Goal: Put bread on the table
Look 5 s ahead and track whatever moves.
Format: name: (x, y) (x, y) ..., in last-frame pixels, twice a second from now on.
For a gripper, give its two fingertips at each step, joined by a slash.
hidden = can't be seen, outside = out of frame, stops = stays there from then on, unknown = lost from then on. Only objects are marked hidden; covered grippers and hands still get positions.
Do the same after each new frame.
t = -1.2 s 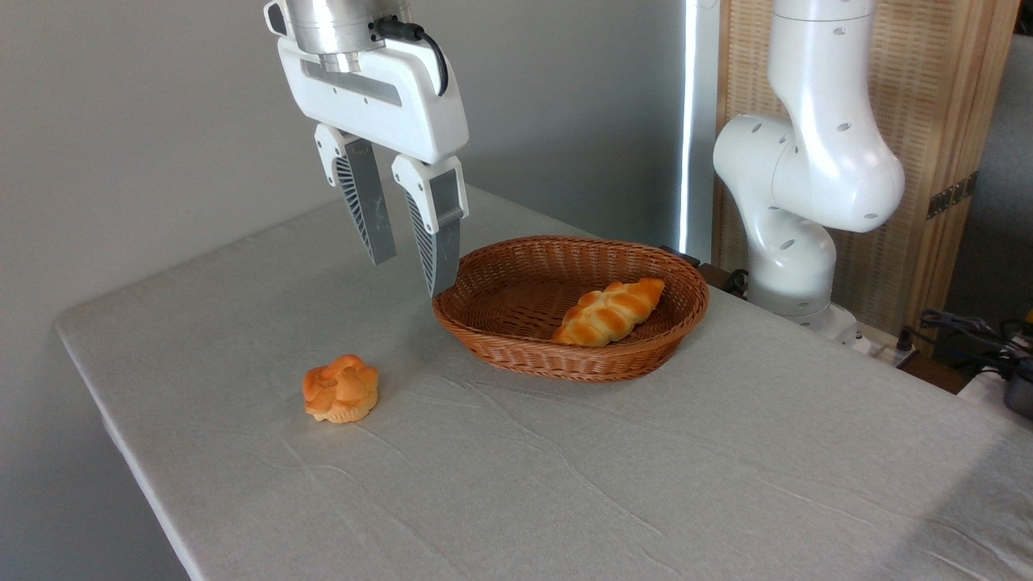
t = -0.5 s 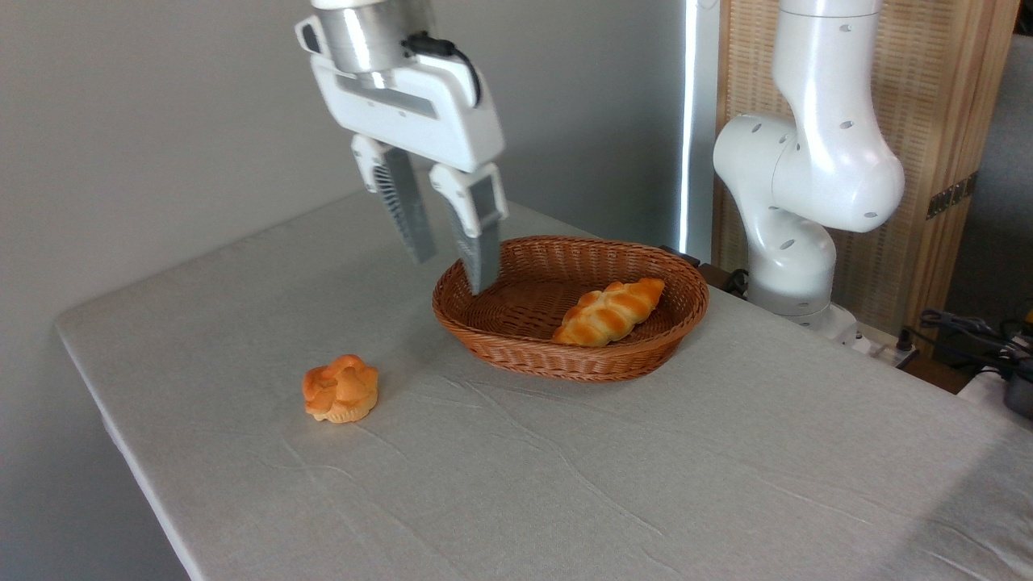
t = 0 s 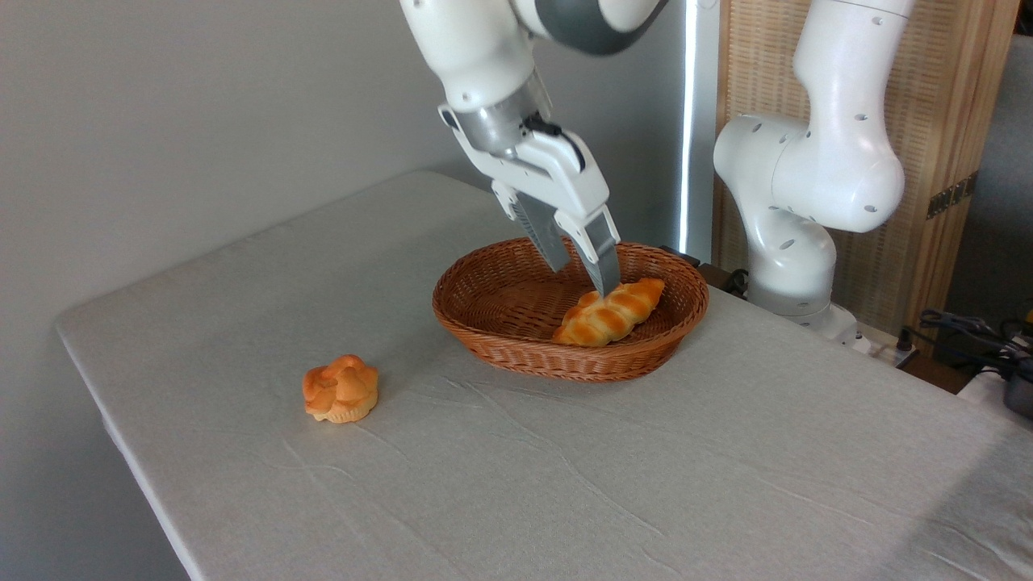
braided bread loaf: (609, 315) (605, 315) (605, 316) (605, 316) (595, 289) (563, 284) (450, 362) (420, 413) (428, 430) stops
robot gripper: (560, 268)/(610, 292) (587, 313)/(626, 337) (592, 318)/(625, 339) (592, 318)/(625, 341) (579, 287)/(604, 304) (546, 276)/(565, 290) (437, 350)/(454, 368) (401, 379)/(424, 405) (393, 345)/(431, 383) (392, 305)/(442, 343) (403, 274)/(462, 307)

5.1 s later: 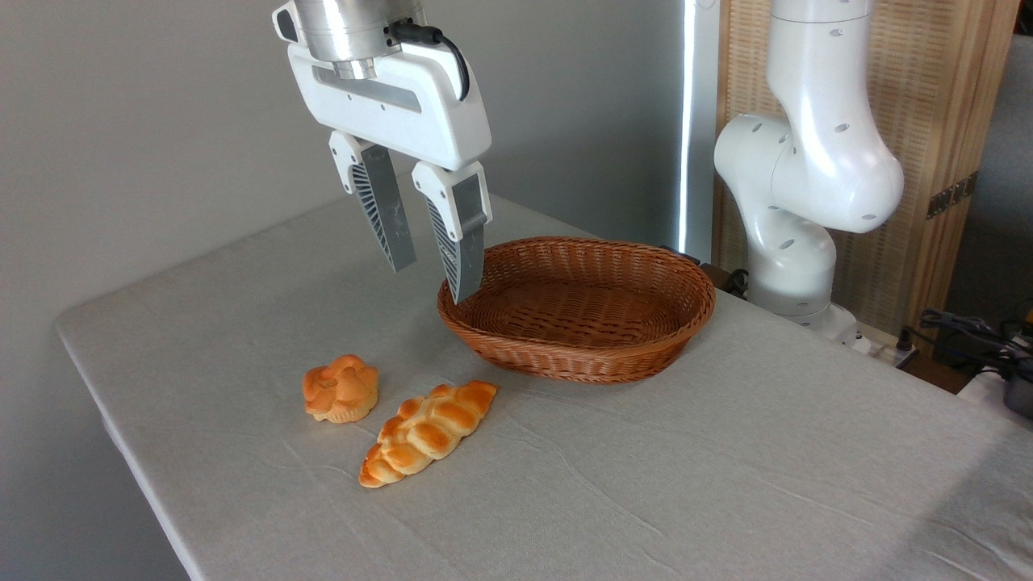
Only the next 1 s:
robot gripper: (405, 268)/(467, 300) (402, 270)/(463, 302) (384, 276)/(446, 308)

